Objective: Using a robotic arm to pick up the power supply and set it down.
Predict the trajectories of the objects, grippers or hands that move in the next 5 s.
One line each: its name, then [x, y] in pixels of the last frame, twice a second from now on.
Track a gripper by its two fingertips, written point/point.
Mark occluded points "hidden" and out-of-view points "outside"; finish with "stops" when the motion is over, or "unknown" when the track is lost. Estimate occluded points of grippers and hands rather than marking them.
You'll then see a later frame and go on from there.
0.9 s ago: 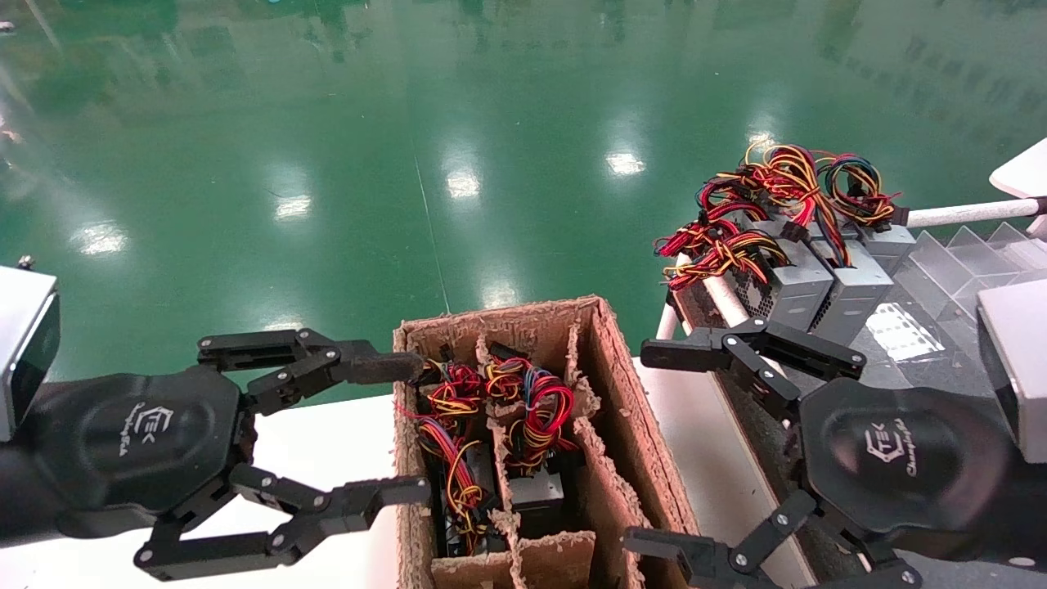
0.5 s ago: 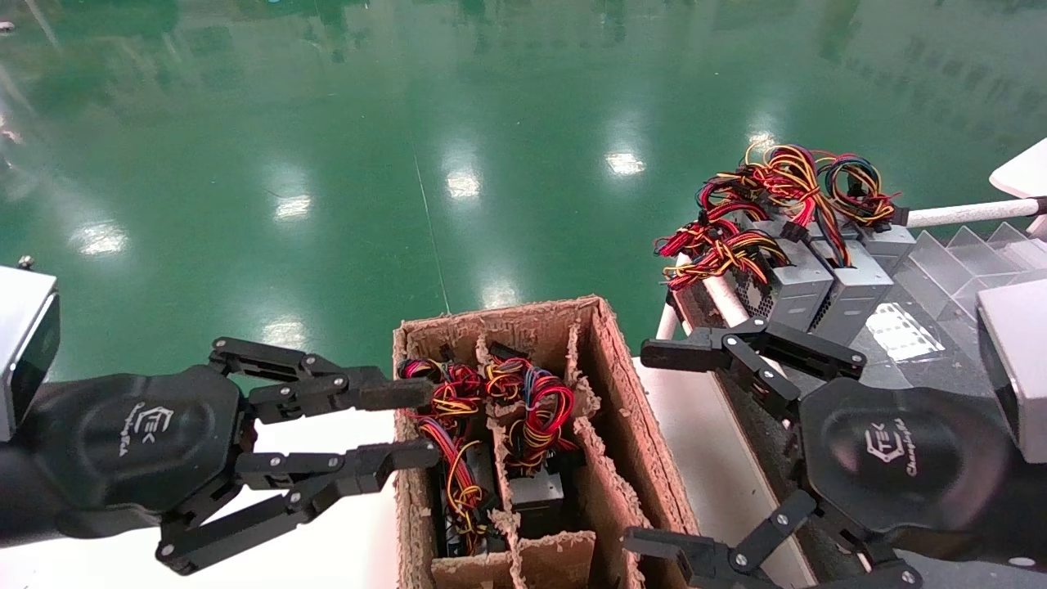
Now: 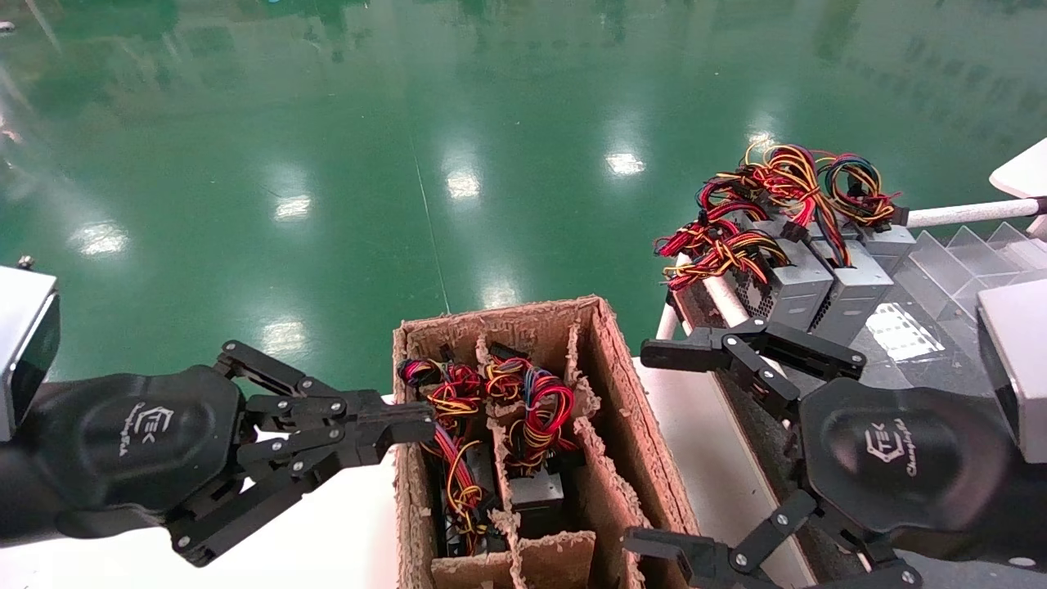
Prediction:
gray power supply with colored cables: [537, 468] [537, 468] [537, 468] [537, 468] [537, 468] [537, 468] [538, 468] [544, 452] [561, 378] [672, 245] [823, 268]
robot's left gripper: [435, 434]/[434, 413] [435, 431]/[435, 416] [432, 454]/[431, 395] [415, 498]/[417, 363] [400, 522]/[405, 348] stops
robot's right gripper: [631, 536]/[640, 388] [630, 529]/[641, 385] [603, 452]/[627, 354] [573, 420]/[597, 352] [548, 414]/[569, 357] [539, 415]/[552, 376] [539, 406]/[543, 392] [536, 383]/[538, 377] [559, 272]/[561, 265] [708, 85]/[712, 77] [893, 106]/[898, 99]

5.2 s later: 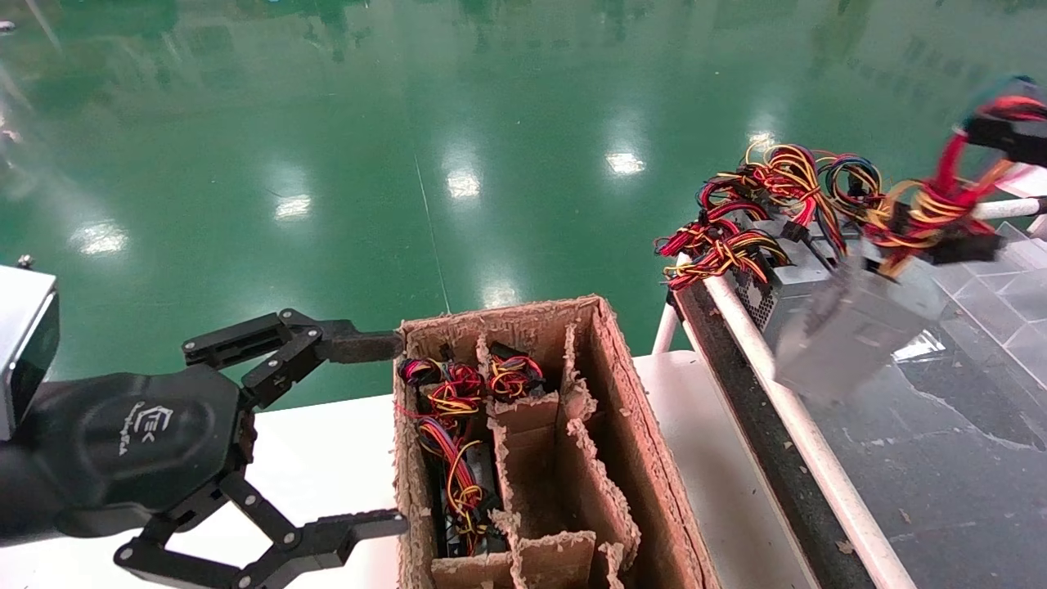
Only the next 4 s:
gray power supply with colored cables: [885, 294] [949, 314] [936, 296] [922, 277] [913, 270] [905, 270] stops
robot's right gripper: [956, 133]/[961, 126] [1045, 172]/outside [1019, 173]/[1026, 168] [967, 155]/[974, 150] [944, 151]/[950, 146] [937, 145]/[943, 141] [923, 154]/[931, 149] [922, 170]/[944, 156] [918, 135]/[968, 103]

